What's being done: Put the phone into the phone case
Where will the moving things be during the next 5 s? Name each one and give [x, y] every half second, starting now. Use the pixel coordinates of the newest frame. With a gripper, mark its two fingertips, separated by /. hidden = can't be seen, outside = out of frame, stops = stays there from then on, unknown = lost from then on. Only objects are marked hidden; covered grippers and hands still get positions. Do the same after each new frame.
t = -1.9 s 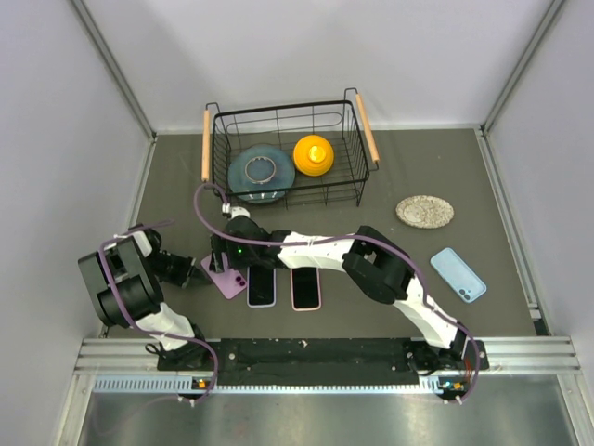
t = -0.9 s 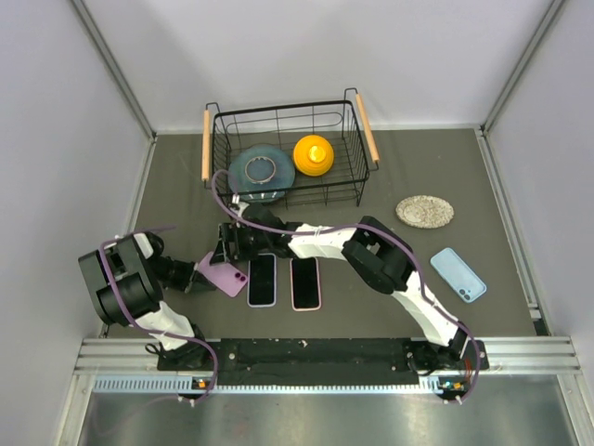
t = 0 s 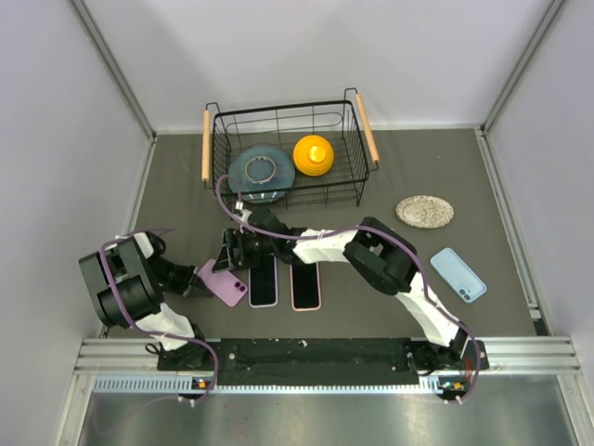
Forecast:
purple phone: [223, 283] [220, 283] [221, 285] [222, 287] [226, 291] [234, 285] [286, 266] [312, 284] [314, 280] [311, 275] [311, 262]
robot's left gripper: [211, 295]/[211, 295] [211, 297]/[211, 297] [212, 300]/[212, 300] [212, 300]/[212, 300] [212, 300]/[212, 300] [209, 288]/[209, 288] [213, 256]/[222, 237] [266, 255]/[271, 246] [290, 284]/[295, 274] [300, 284]/[302, 280] [302, 281]/[302, 280]
robot's right gripper: [213, 273]/[228, 272] [209, 271]/[222, 270] [211, 273]/[224, 273] [211, 275]/[223, 275] [225, 294]/[231, 294] [233, 286]/[233, 286] [276, 260]/[276, 260] [323, 282]/[323, 282] [320, 281]/[320, 281] [316, 273]/[316, 273] [318, 287]/[314, 269]

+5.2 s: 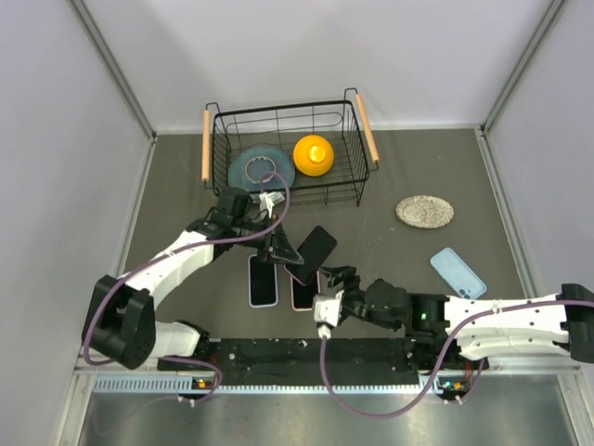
purple phone: [311, 255] [291, 245] [282, 253] [283, 260] [283, 260] [283, 259] [282, 258] [282, 257] [284, 256] [287, 256] [288, 253]
light blue phone case: [459, 275] [459, 275] [459, 275] [459, 275] [459, 276] [458, 273] [422, 262] hidden [346, 288] stops
robot's left gripper: [302, 262]/[303, 262] [284, 255]/[284, 255] [277, 262]/[277, 262] [277, 269]/[278, 269] [278, 269]/[278, 269] [277, 269]/[278, 269] [277, 268]/[277, 268] [276, 266]/[277, 266] [279, 266]/[279, 266] [281, 265]/[281, 265] [283, 262]/[283, 262]
robot's right gripper: [317, 292]/[320, 270] [355, 248]/[374, 241] [424, 243]/[437, 252] [436, 255]/[445, 264] [436, 252]/[444, 260] [435, 256]/[435, 256] [397, 254]/[397, 254] [356, 286]/[356, 286] [354, 312]/[354, 312] [349, 310]/[348, 301] [305, 281]/[314, 271]

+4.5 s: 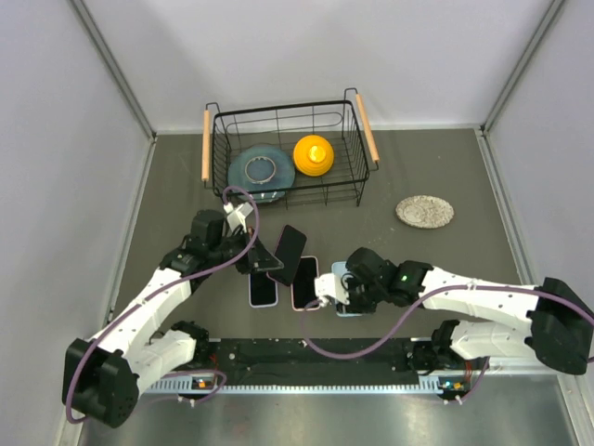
purple phone: [287, 256] [288, 253] [290, 250] [296, 246] [311, 239] [346, 278] [350, 290] [349, 287] [348, 283] [346, 286] [345, 287]
robot's left gripper: [281, 265]/[281, 265] [283, 262]/[283, 262] [285, 260]/[285, 260] [286, 261]/[286, 261] [282, 272]/[290, 268] [289, 270]/[298, 267] [309, 272]/[313, 270] [321, 280]/[321, 280] [328, 284]/[328, 284] [330, 289]/[330, 289] [331, 290]/[331, 290]
robot's right gripper: [348, 309]/[347, 301] [305, 280]/[314, 271] [295, 261]/[300, 261] [296, 255]/[296, 255] [317, 244]/[317, 244] [352, 284]/[352, 284] [356, 294]/[356, 294] [354, 290]/[354, 290] [354, 287]/[354, 287] [351, 291]/[351, 291] [349, 292]/[350, 292]

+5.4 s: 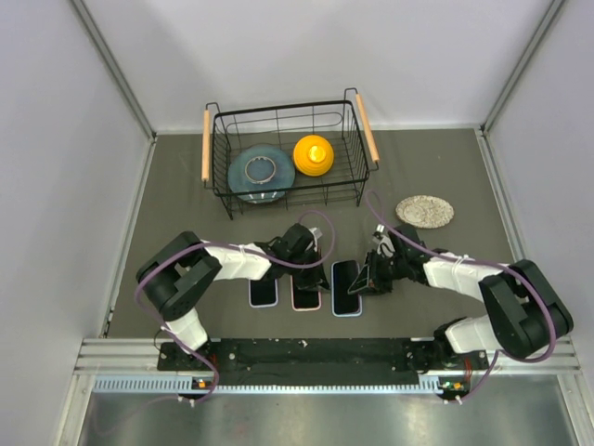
purple phone: [346, 288] [353, 288] [353, 288] [351, 288] [348, 287] [346, 287] [344, 286] [347, 287] [350, 288] [348, 282] [342, 270]
light blue phone case: [346, 289] [353, 288] [353, 288] [351, 288] [348, 288] [347, 288] [346, 287] [347, 288] [350, 288] [348, 283] [342, 271]
robot's left gripper: [331, 290]/[331, 290] [336, 291]/[339, 291] [333, 286]/[343, 284] [333, 288]/[343, 286] [335, 289]/[338, 289] [334, 290]/[336, 289] [335, 290]/[335, 290] [334, 290]/[335, 290] [336, 291]/[340, 290] [335, 292]/[345, 290] [319, 267]/[339, 266]
robot's right gripper: [350, 292]/[352, 293] [358, 284]/[368, 288] [358, 280]/[375, 283] [351, 282]/[365, 285] [349, 278]/[359, 285] [349, 277]/[356, 283] [352, 280]/[353, 281] [351, 280]/[354, 282] [355, 285]/[355, 285] [358, 284]/[358, 284] [351, 267]/[351, 267]

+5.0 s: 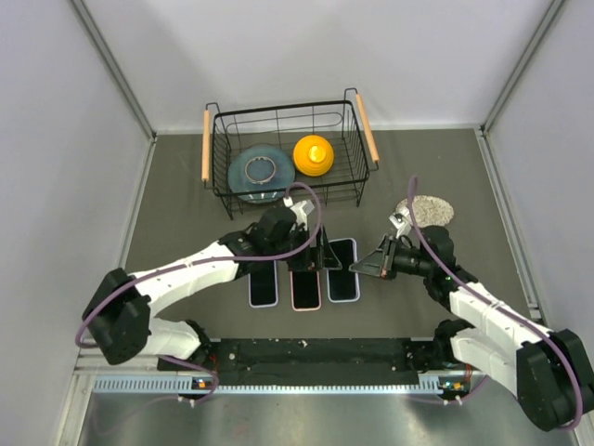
purple phone: [342, 269] [339, 267] [338, 269] [339, 265] [341, 264] [340, 268] [336, 280] [334, 287] [335, 286] [338, 282] [340, 274]
light blue phone case: [342, 270] [339, 267] [338, 269] [339, 265] [341, 264] [340, 268] [336, 280] [334, 287] [335, 286] [338, 282] [340, 274]
robot's left gripper: [319, 268]/[340, 266] [325, 273]/[337, 270] [337, 271]/[338, 271] [335, 266]/[336, 266] [339, 263]/[340, 263] [338, 267]/[339, 267] [334, 284]/[334, 284] [332, 286]/[333, 286] [332, 288]/[333, 288] [335, 280]/[336, 280] [336, 276]/[338, 276]
robot's right gripper: [351, 267]/[351, 267] [347, 262]/[347, 262] [348, 270]/[347, 271] [351, 284]/[350, 284] [350, 284]/[350, 284] [349, 282]/[349, 283] [346, 267]/[349, 266] [346, 261]/[346, 261] [348, 264]/[349, 264] [348, 276]/[349, 277] [345, 278]/[345, 278]

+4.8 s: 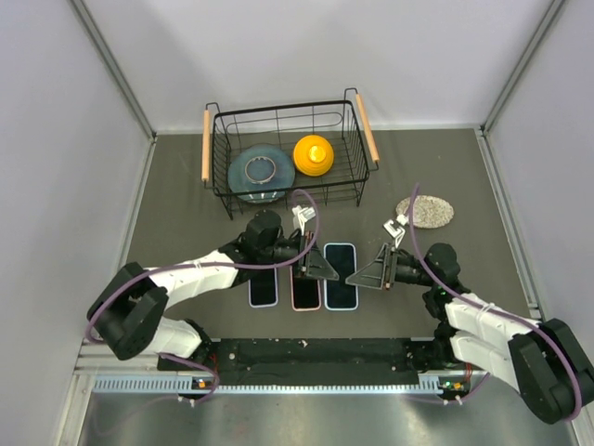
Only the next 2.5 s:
robot's left gripper: [338, 277]/[338, 277] [319, 274]/[331, 272] [275, 262]/[299, 262] [258, 255]/[284, 258] [259, 256]/[285, 259] [254, 247]/[279, 252]
robot's right gripper: [346, 279]/[346, 279] [345, 276]/[345, 276] [350, 282]/[350, 282] [347, 281]/[352, 282] [347, 271]/[366, 276] [362, 252]/[380, 252]

